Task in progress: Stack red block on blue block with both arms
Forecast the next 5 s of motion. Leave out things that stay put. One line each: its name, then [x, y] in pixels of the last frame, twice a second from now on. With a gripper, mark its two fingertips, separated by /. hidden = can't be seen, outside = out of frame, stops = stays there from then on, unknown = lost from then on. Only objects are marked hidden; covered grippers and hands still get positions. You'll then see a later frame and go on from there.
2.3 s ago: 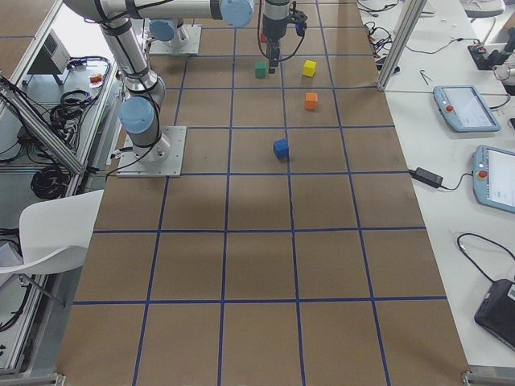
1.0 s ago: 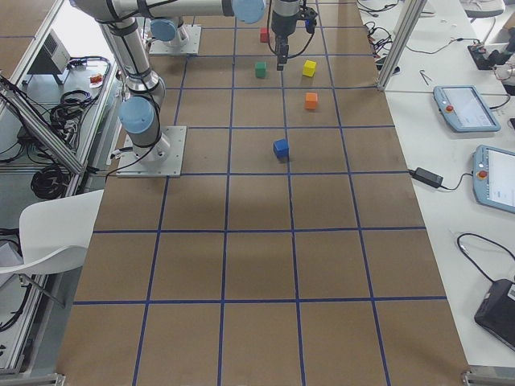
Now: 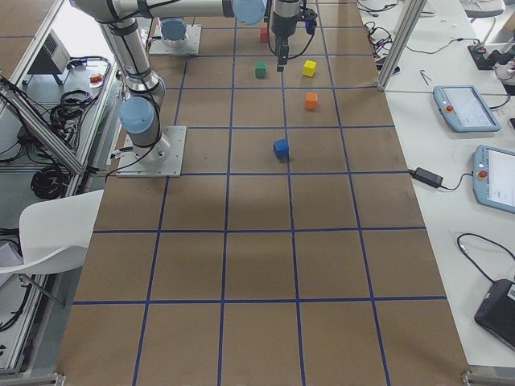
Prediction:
red block: [265, 35] [265, 35] [266, 34] hidden hidden hidden hidden [272, 93] stops
left gripper: [266, 27]/[266, 20] [266, 30]/[266, 25] [266, 34]/[266, 29] [271, 38]/[271, 33] [279, 43]/[279, 38] [276, 62]/[277, 57] [273, 81]/[275, 76] [271, 91]/[275, 85] [273, 83]/[276, 76] [275, 65]/[278, 58] [278, 46]/[280, 40]
right gripper: [280, 72]/[281, 64] [280, 72]/[281, 65] [280, 72]/[281, 65] [280, 72]/[281, 65] [280, 72]/[281, 65] [280, 72]/[281, 65] [280, 72]/[281, 65] [280, 72]/[281, 65] [278, 74]/[280, 67] [274, 78]/[276, 72] [269, 83]/[273, 76]

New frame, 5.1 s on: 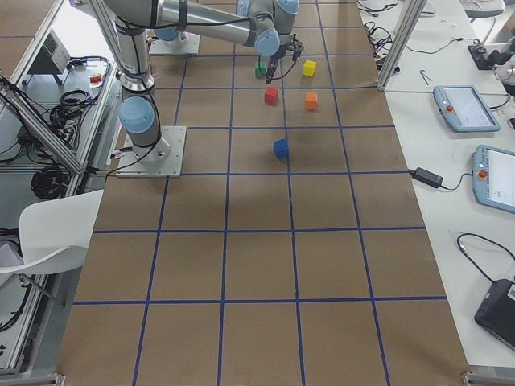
red block: [271, 96] [271, 96] [272, 96] [272, 95] [275, 97] [281, 107] [281, 118] [280, 127] [279, 137] stops
right gripper: [268, 84]/[272, 77] [269, 90]/[273, 84] [270, 93]/[274, 87] [271, 96]/[275, 90] [275, 99]/[277, 93] [282, 110]/[281, 104] [284, 121]/[281, 115] [284, 130]/[279, 124] [285, 139]/[278, 133] [286, 141]/[278, 133] [288, 143]/[279, 133]

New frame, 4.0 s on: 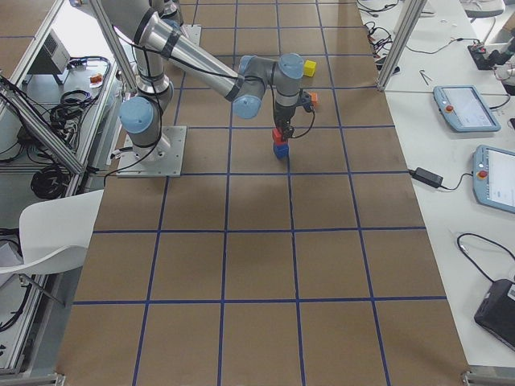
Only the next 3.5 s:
right gripper: [285, 139]/[278, 133] [286, 141]/[278, 133] [288, 143]/[279, 133] [290, 137]/[281, 126] [292, 104]/[288, 95] [293, 80]/[292, 72] [292, 72]/[291, 65] [290, 64]/[289, 57]

